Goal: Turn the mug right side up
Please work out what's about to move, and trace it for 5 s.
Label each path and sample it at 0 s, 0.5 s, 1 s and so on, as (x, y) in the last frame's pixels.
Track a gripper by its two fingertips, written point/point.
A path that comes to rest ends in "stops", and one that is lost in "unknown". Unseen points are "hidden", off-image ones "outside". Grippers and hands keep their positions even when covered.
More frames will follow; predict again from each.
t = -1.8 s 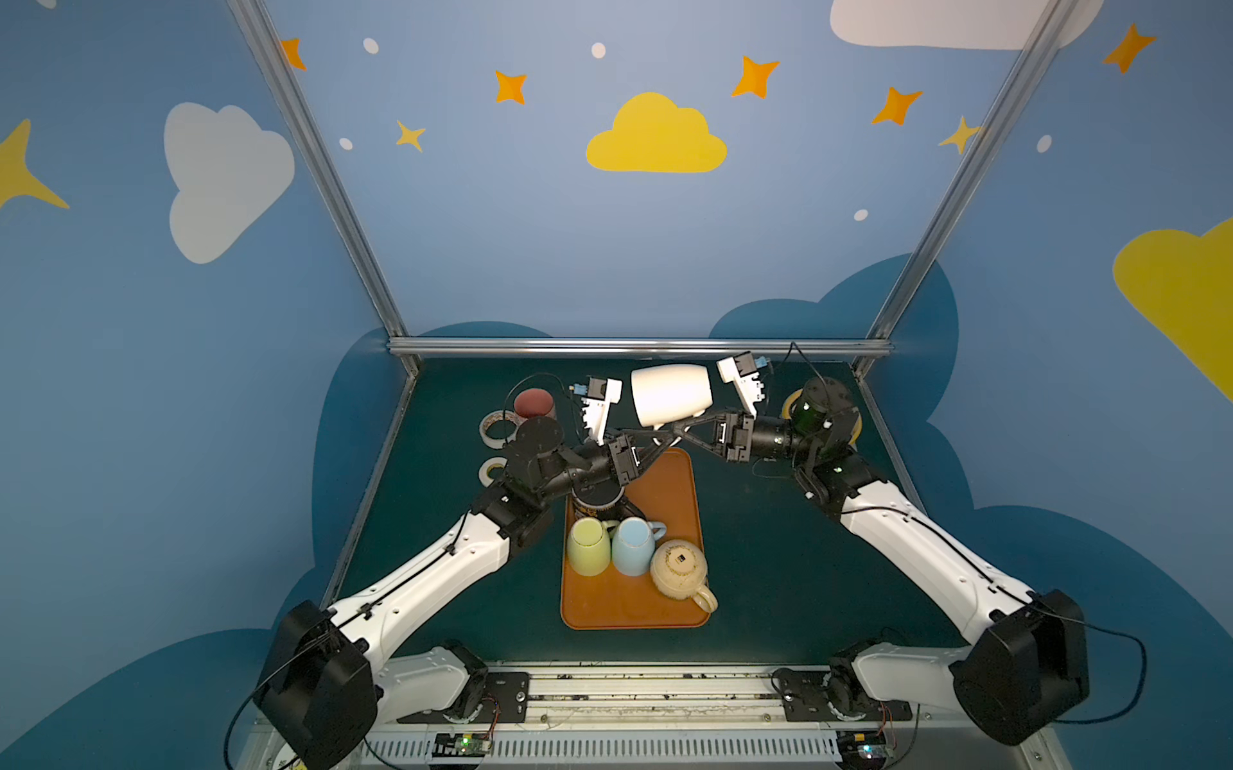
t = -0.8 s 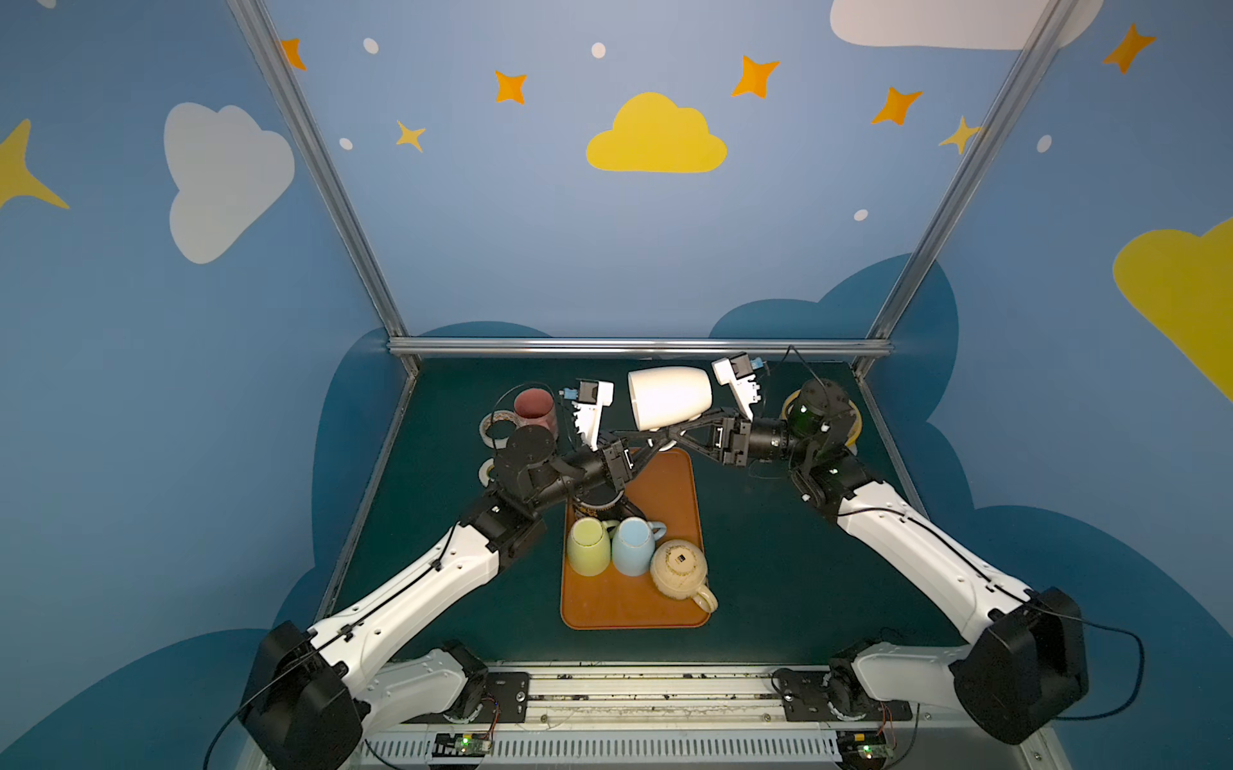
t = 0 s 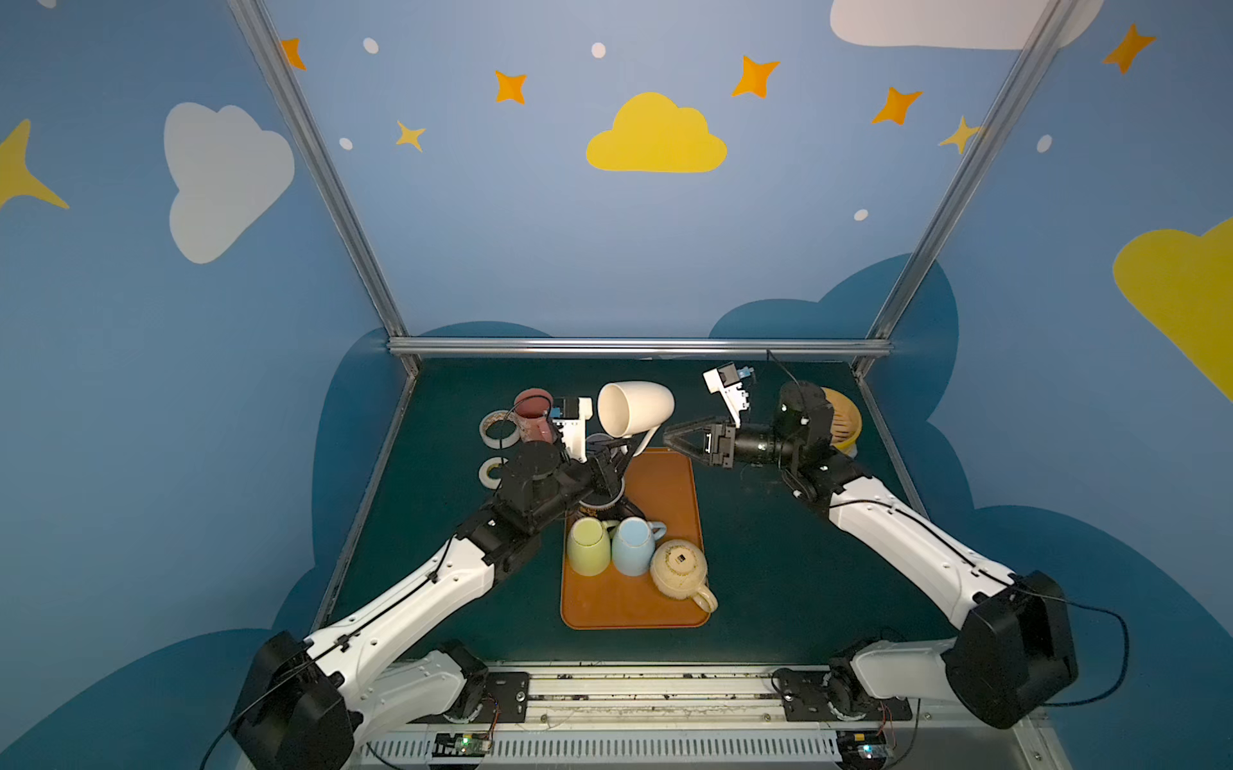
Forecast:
left gripper: (638, 441)/(644, 449) (624, 450)/(630, 456) (609, 436)/(617, 439) (595, 421)/(605, 422) (585, 412)/(596, 412) (583, 414)/(595, 414) (582, 418)/(593, 418) (582, 421)/(594, 421) (584, 425)/(595, 425) stops
right gripper: (665, 435)/(669, 447) (657, 450)/(661, 462) (661, 456)/(665, 467) (666, 461)/(670, 472) stops

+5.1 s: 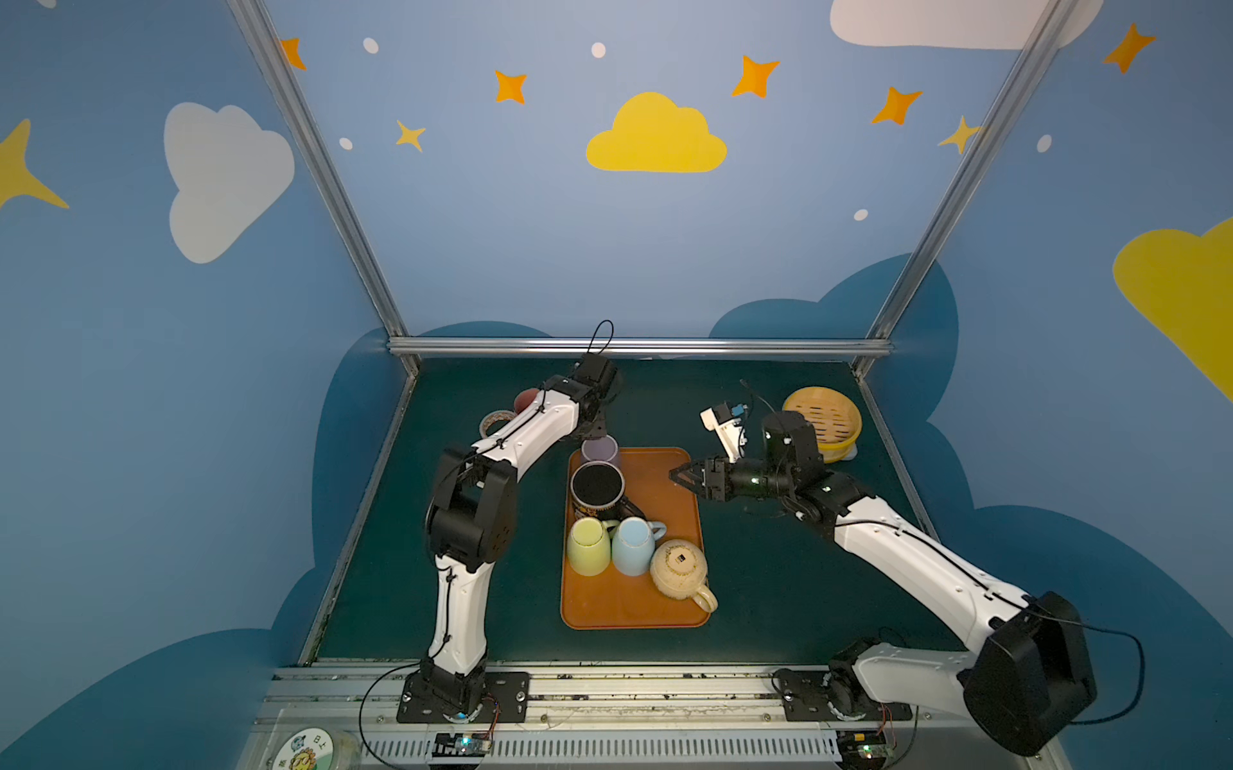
purple mug: (599, 452) (599, 452) (610, 455) (635, 460) (649, 462) stops
left gripper: (586, 435)/(597, 435) (577, 443)/(590, 443) (585, 449)/(598, 449) (611, 450)/(625, 450) (607, 437)/(622, 436) (580, 421)/(595, 420) (574, 424)/(589, 424) stops

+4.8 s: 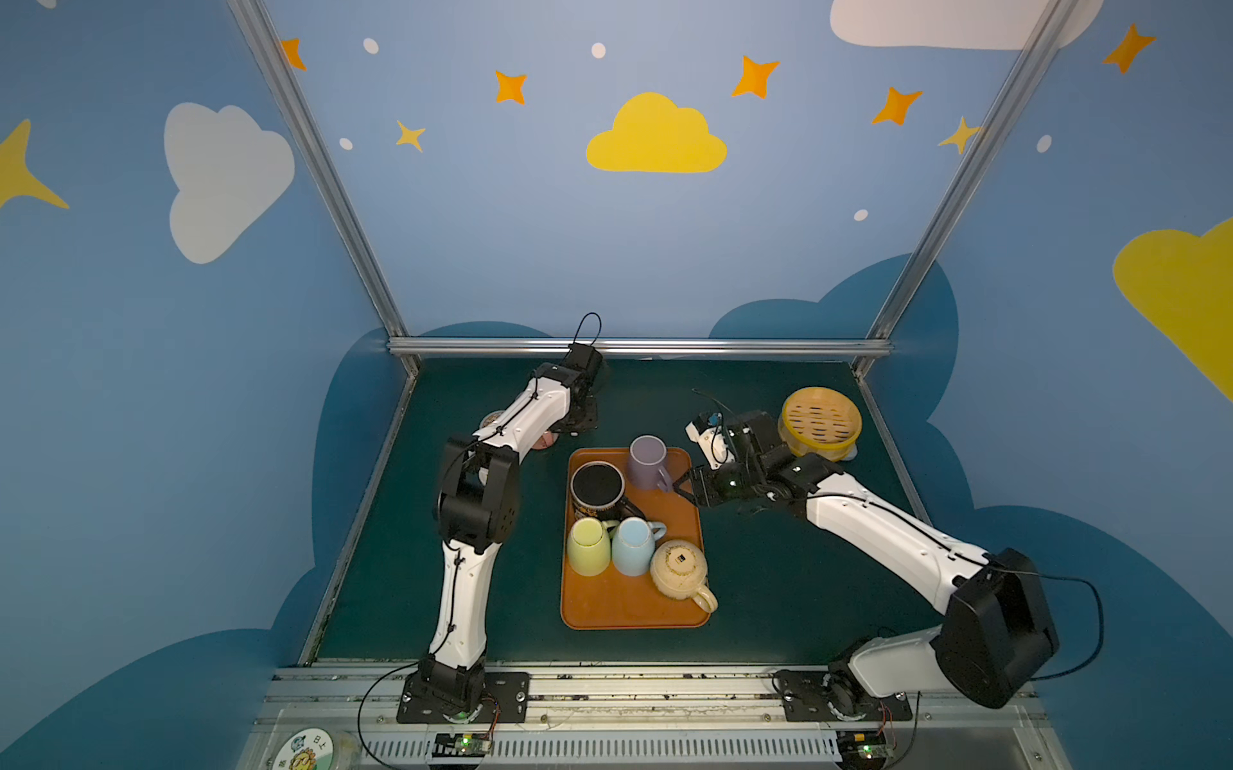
purple mug: (649, 462) (649, 462) (649, 462) (649, 462) (649, 462) (649, 462) (650, 461) (657, 443) (663, 425) (663, 408) (663, 408)
left gripper: (568, 431)/(584, 431) (568, 427)/(586, 427) (567, 422)/(586, 419) (568, 422)/(582, 425) (568, 436)/(573, 467) (551, 465)/(558, 503) (548, 485)/(556, 519) (564, 481)/(570, 514) (586, 473)/(588, 505) (624, 456)/(619, 485) (649, 449)/(634, 478)
right gripper: (672, 481)/(676, 491) (671, 485)/(675, 494) (666, 486)/(671, 496) (655, 483)/(664, 494) (652, 480)/(663, 491) (653, 477)/(665, 487) (654, 477)/(665, 484) (666, 464)/(673, 471) (673, 451)/(677, 459) (670, 441)/(672, 449) (669, 440)/(671, 448)

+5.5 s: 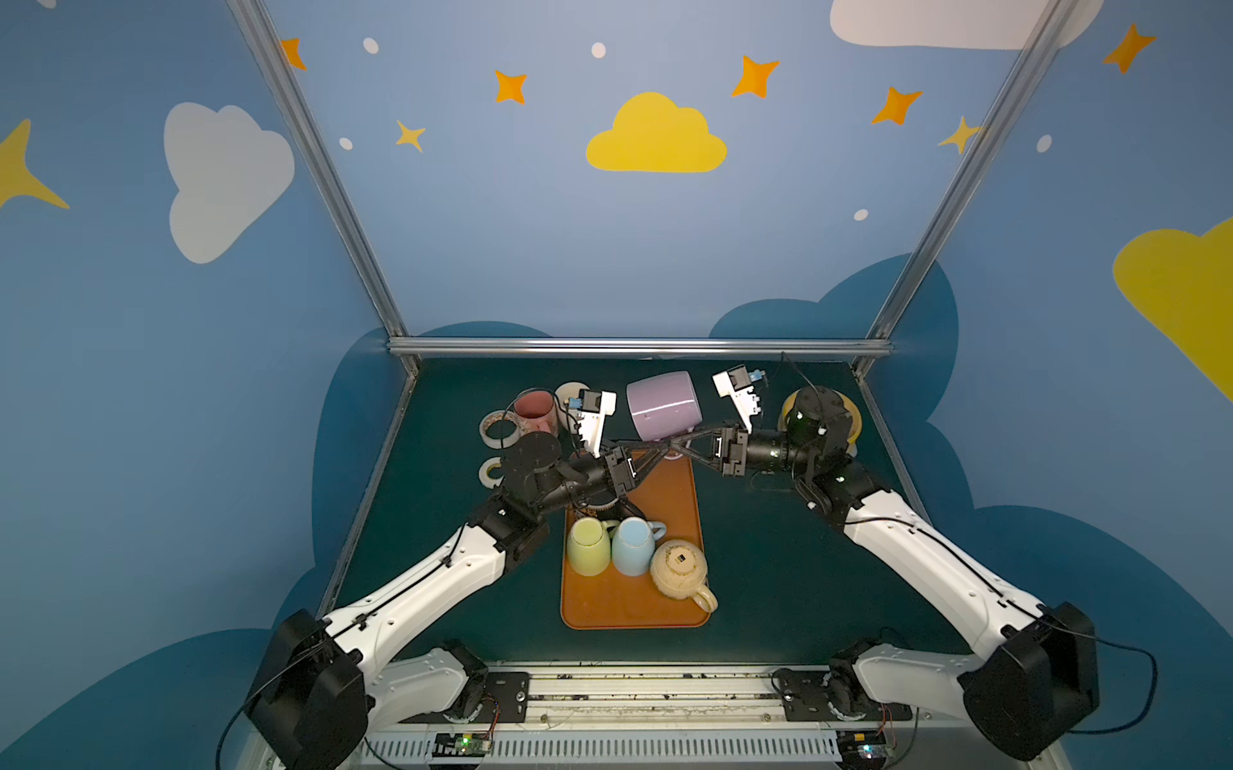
purple mug: (663, 406) (664, 405) (663, 406) (656, 411) (649, 416) (647, 416) (645, 414) (645, 415) (639, 409) (634, 403) (630, 398)
left gripper: (667, 445)/(653, 468) (669, 444)/(660, 461) (666, 445)/(662, 457) (660, 450)/(656, 462) (653, 457)/(649, 468) (651, 456)/(650, 466) (651, 452)/(652, 462) (652, 451)/(654, 461) (645, 443)/(650, 451) (638, 435)/(645, 441) (631, 429)/(639, 434)
right gripper: (670, 439)/(672, 447) (671, 439)/(673, 447) (670, 439)/(672, 449) (666, 443)/(669, 454) (660, 449)/(666, 460) (658, 446)/(664, 458) (657, 443)/(663, 455) (657, 445)/(663, 457) (659, 451)/(664, 462) (661, 456)/(666, 468) (666, 465)/(670, 477)

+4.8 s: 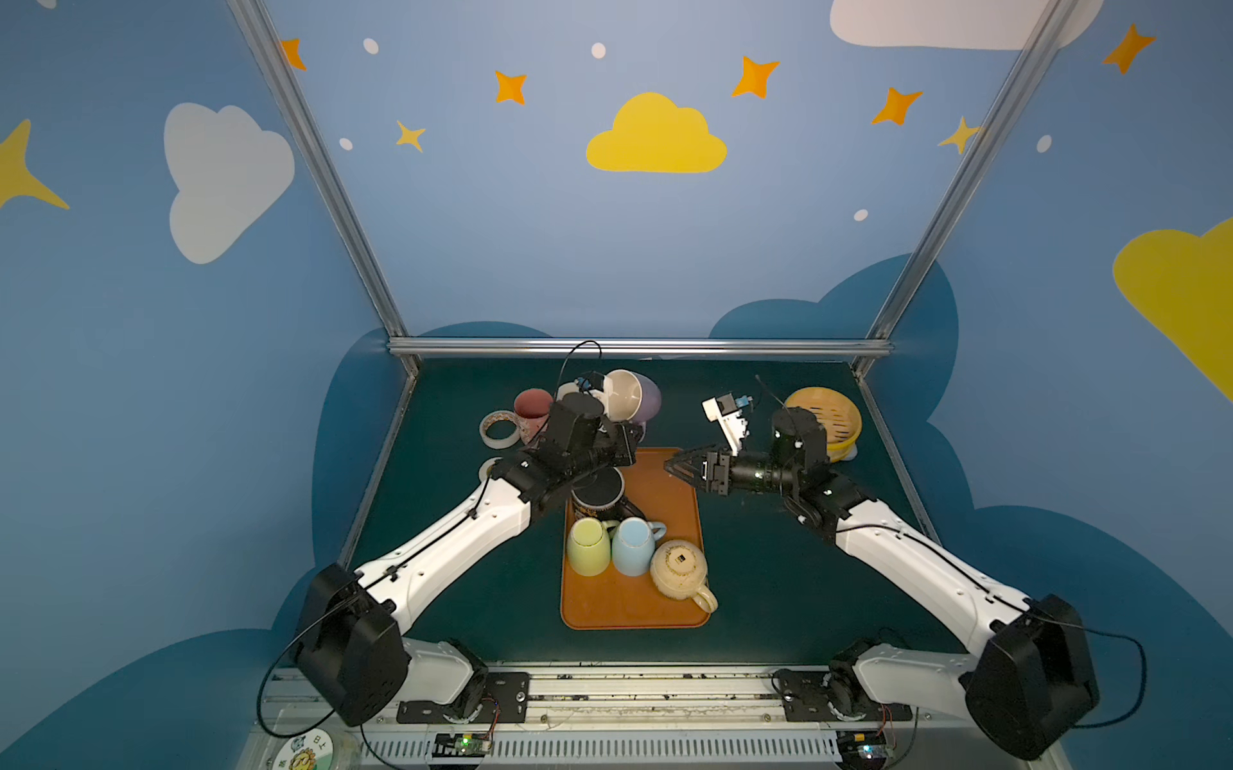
left gripper: (634, 429)/(642, 435) (626, 429)/(635, 433) (617, 429)/(628, 431) (610, 429)/(622, 429) (609, 429)/(621, 429) (606, 431)/(622, 431) (608, 419)/(632, 418) (604, 410)/(632, 407) (607, 438)/(616, 465) (587, 469)/(589, 504) (583, 480)/(585, 515)
right gripper: (663, 460)/(667, 472) (674, 475)/(678, 487) (685, 490)/(690, 502) (694, 502)/(699, 514) (694, 502)/(699, 514) (694, 504)/(699, 516) (697, 514)/(703, 526) (698, 541)/(706, 552) (696, 583)/(707, 598) (697, 593)/(707, 605) (696, 584)/(704, 595)

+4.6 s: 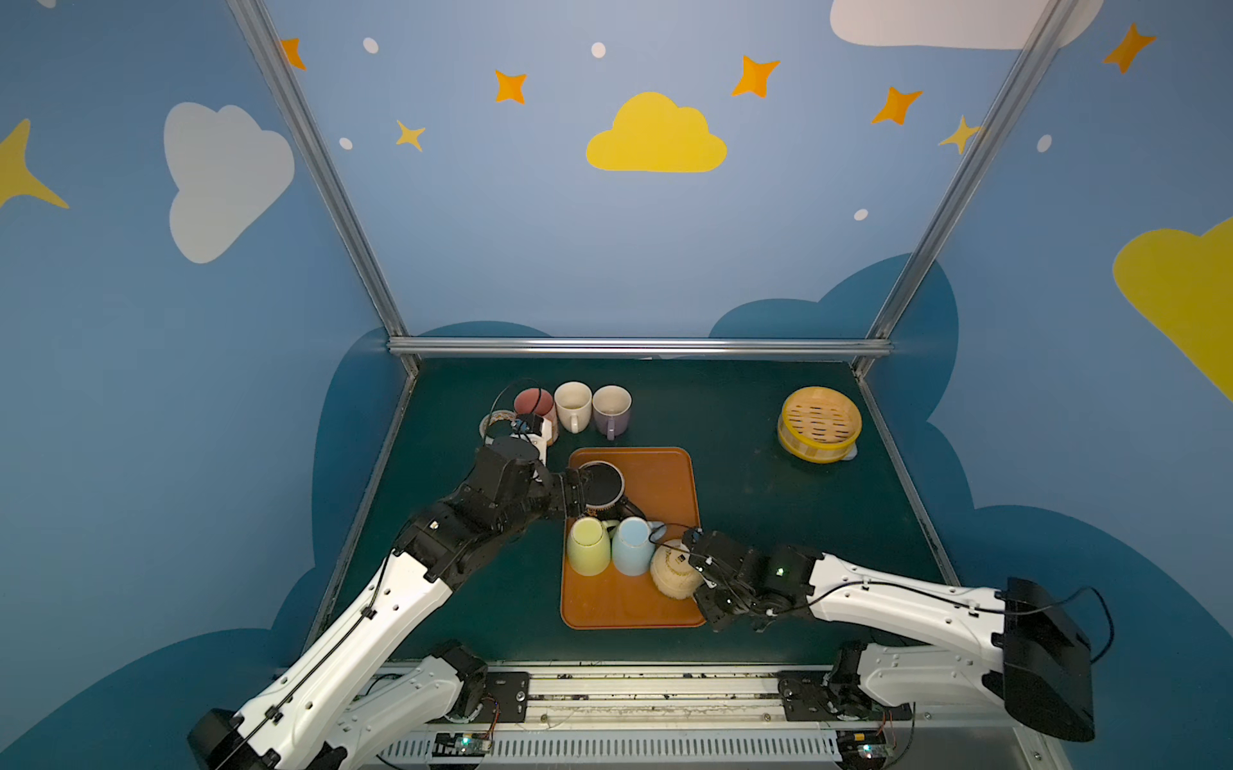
round beige mug: (680, 572) (681, 561) (683, 550) (684, 539) (684, 505) (684, 466) (675, 413) (666, 392) stops
left gripper: (582, 475)/(584, 510) (583, 481)/(585, 516) (584, 487)/(586, 522) (586, 493)/(588, 527) (602, 487)/(602, 521) (624, 475)/(620, 506) (641, 458)/(626, 486) (655, 427)/(640, 453) (670, 411)/(658, 435) (676, 406)/(665, 427) (679, 415)/(673, 429)
right gripper: (697, 593)/(707, 604) (696, 582)/(704, 592) (695, 571)/(701, 580) (694, 560)/(697, 568) (694, 527)/(697, 535) (694, 491)/(696, 499) (685, 438)/(686, 445) (676, 417)/(678, 424) (675, 409)/(677, 418) (676, 406)/(680, 420) (687, 416)/(691, 433)

